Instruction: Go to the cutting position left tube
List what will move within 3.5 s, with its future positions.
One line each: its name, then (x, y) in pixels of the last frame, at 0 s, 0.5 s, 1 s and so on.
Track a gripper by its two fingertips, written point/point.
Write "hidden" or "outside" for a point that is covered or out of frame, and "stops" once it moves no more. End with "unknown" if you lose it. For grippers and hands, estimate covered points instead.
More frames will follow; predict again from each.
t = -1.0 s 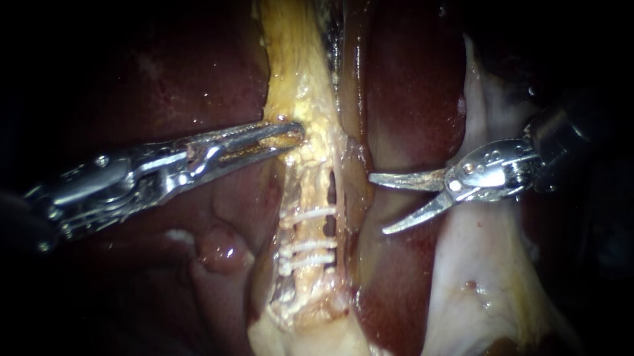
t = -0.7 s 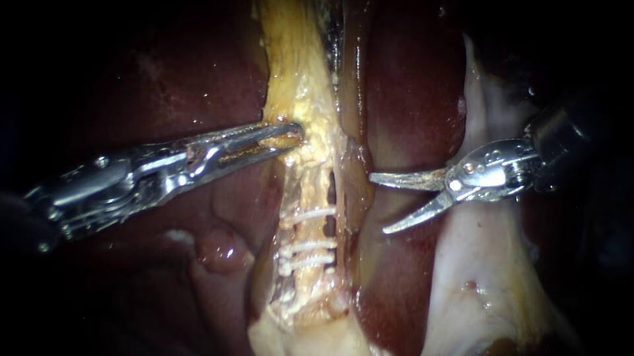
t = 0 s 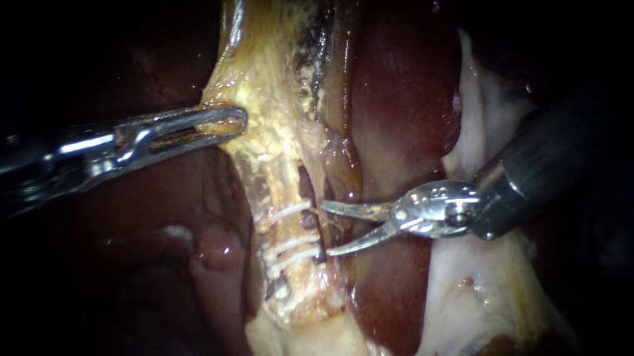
right gripper (scissors): (323, 205)/(328, 252) (298, 220)/(306, 261) (298, 216)/(293, 253) (292, 229)/(276, 271) (280, 237)/(264, 279) (252, 242)/(248, 280) (217, 240)/(231, 271) (211, 243)/(223, 273)

